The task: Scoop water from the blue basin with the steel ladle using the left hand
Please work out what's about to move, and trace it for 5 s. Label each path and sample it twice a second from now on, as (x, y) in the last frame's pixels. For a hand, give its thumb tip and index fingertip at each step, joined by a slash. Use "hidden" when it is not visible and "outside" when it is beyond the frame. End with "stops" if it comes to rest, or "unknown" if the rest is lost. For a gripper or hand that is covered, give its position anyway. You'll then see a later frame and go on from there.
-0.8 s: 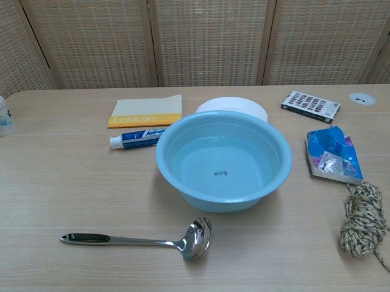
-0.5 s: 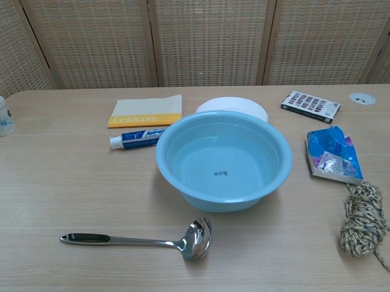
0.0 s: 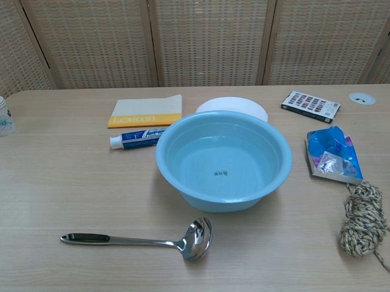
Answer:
steel ladle with black handle: (139, 242) (139, 242) (139, 242) (139, 242) (139, 242) (139, 242) (142, 243) (135, 232) (107, 211) (132, 145) (175, 115)
left robot hand: outside (38, 228)/(65, 187) (70, 238)/(86, 215) (92, 245)/(102, 233) (99, 246)/(108, 234) (105, 245)/(112, 236) (108, 243)/(113, 236) (97, 227)/(104, 220) (64, 196)/(72, 189) (91, 130)/(98, 123) (138, 98)/(145, 93)

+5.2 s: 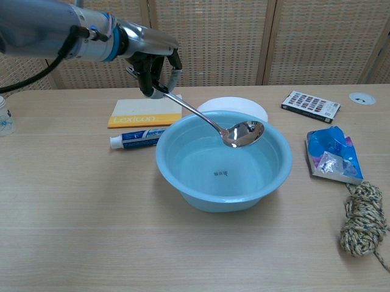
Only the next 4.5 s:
steel ladle with black handle: (197, 113) (197, 139) (205, 146) (204, 149) (204, 152) (204, 154) (204, 147) (204, 134) (200, 113) (191, 90)
left robot hand: (163, 94)/(169, 91) (169, 119)/(174, 115) (177, 125)/(183, 120) (176, 127)/(183, 122) (175, 131)/(182, 126) (175, 133)/(182, 128) (176, 126)/(183, 121) (178, 113)/(183, 108) (172, 92)/(178, 87) (163, 65)/(170, 61)

